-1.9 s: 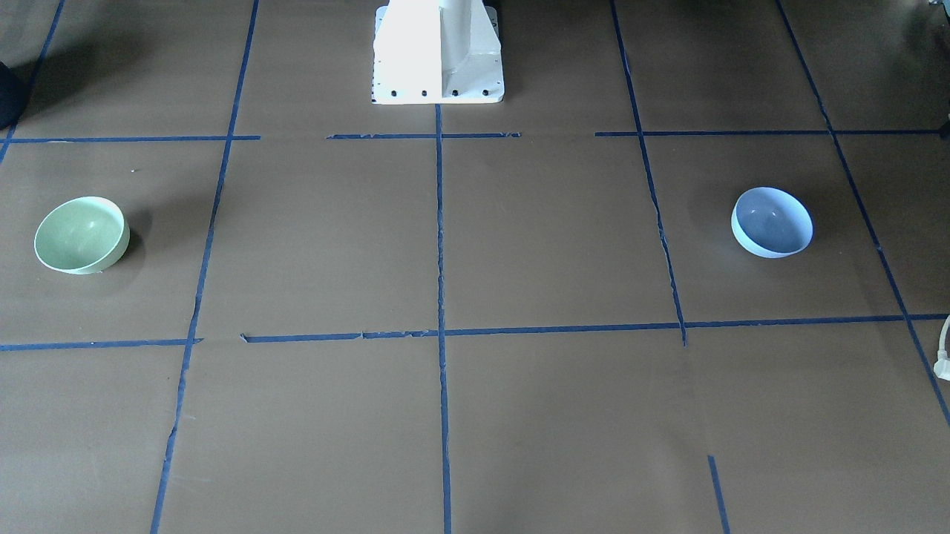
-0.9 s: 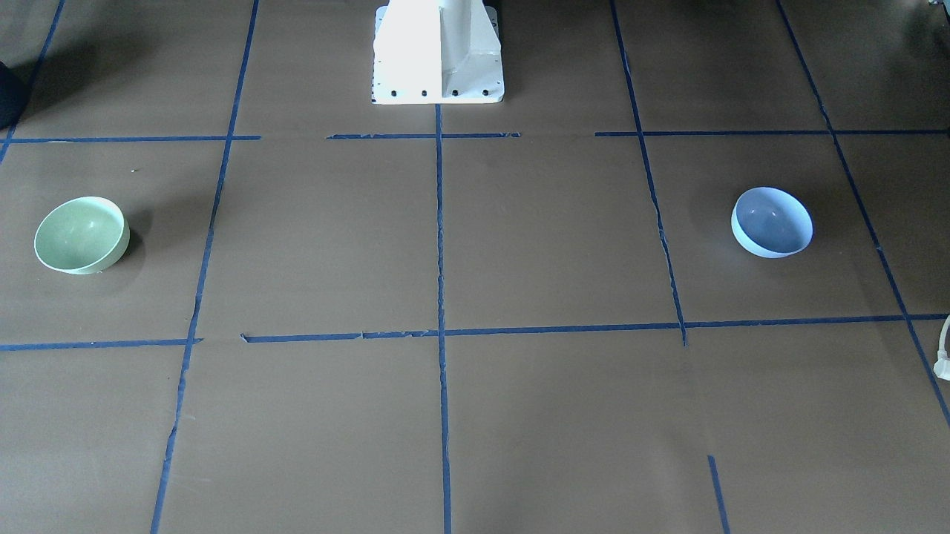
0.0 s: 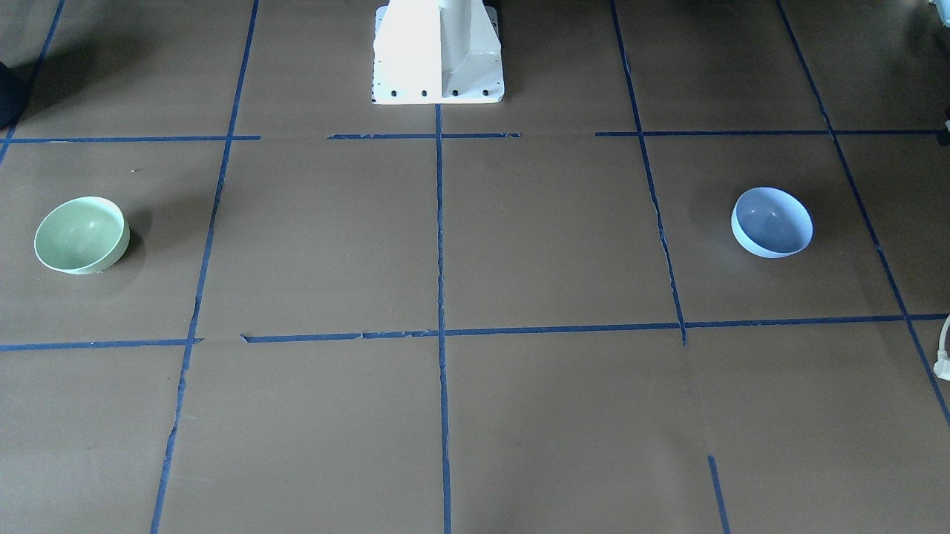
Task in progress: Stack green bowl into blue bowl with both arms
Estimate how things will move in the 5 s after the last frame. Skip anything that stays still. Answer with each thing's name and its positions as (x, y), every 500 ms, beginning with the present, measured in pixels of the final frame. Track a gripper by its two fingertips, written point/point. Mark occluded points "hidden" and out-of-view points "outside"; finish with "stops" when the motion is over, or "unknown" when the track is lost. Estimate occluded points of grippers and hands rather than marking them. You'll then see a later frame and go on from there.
blue bowl: (772, 223) (772, 223) (772, 223) (703, 226) (634, 229) (566, 232) (520, 236) (474, 241) (438, 245) stops
robot's left gripper: outside/(940, 143) (907, 186)/(861, 187) (838, 207)/(797, 209) (810, 225)/(783, 227) (769, 237)/(767, 237) (585, 233)/(583, 233) (479, 235)/(477, 235) (472, 240)/(470, 240) (485, 233)/(461, 234) (527, 200)/(476, 201) (534, 198)/(483, 199)
robot's right gripper: outside outside outside outside outside outside outside outside outside outside (41, 240)/outside

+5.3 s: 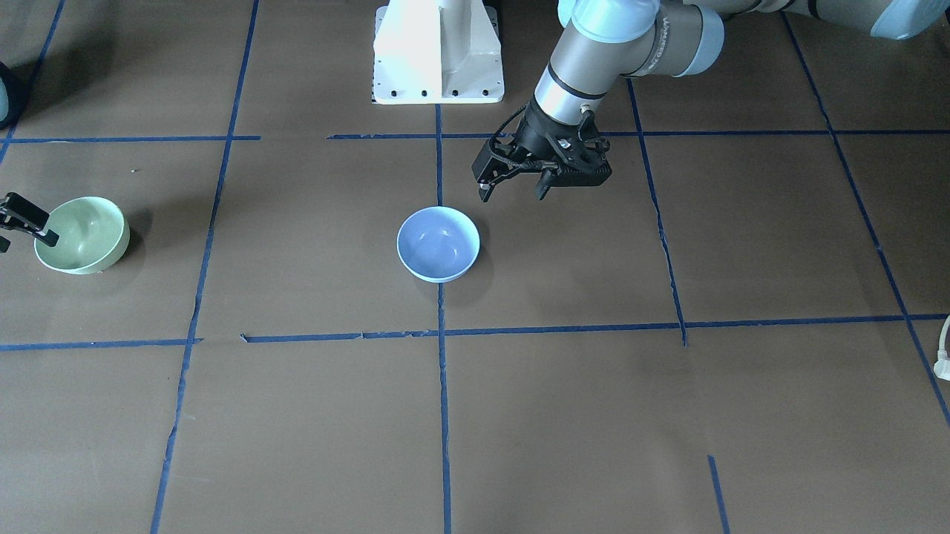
green bowl: (82, 236) (172, 229) (262, 223) (346, 217) (391, 222) (435, 227) (439, 231) (432, 233) (428, 234) stops
robot's left gripper: (534, 198)/(483, 199) (534, 197)/(483, 199) (538, 192)/(486, 192) (576, 175)/(526, 174) (590, 168)/(541, 167) (590, 168)/(541, 167) (590, 169)/(541, 168) (590, 170)/(541, 170) (591, 171)/(542, 172) (610, 173)/(562, 174) (709, 166)/(657, 161)
robot's right gripper: (60, 240)/(15, 246) (79, 237)/(55, 242) (158, 236)/(156, 237) (334, 220)/(331, 220) (411, 213)/(409, 213) (417, 222)/(414, 222) (413, 228)/(411, 227) (424, 230)/(402, 225) (440, 209)/(394, 202) (359, 209)/(314, 200) (179, 229)/(129, 226)

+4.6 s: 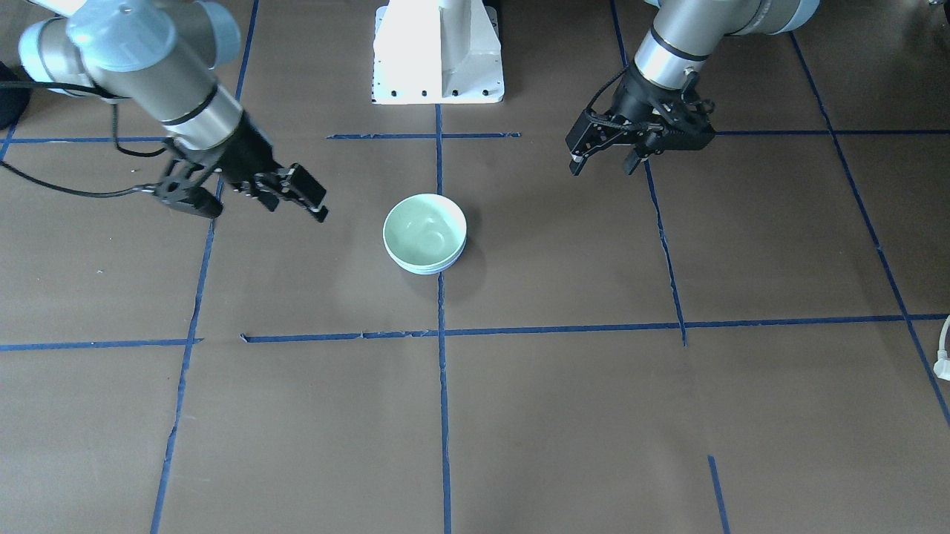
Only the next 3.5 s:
robot's left gripper: (626, 173)/(577, 173) (741, 164)/(688, 157) (897, 158)/(838, 145) outside/(941, 138) outside/(947, 138) stops
robot's right gripper: (320, 216)/(276, 207) (131, 227)/(78, 227) outside outside outside outside stops

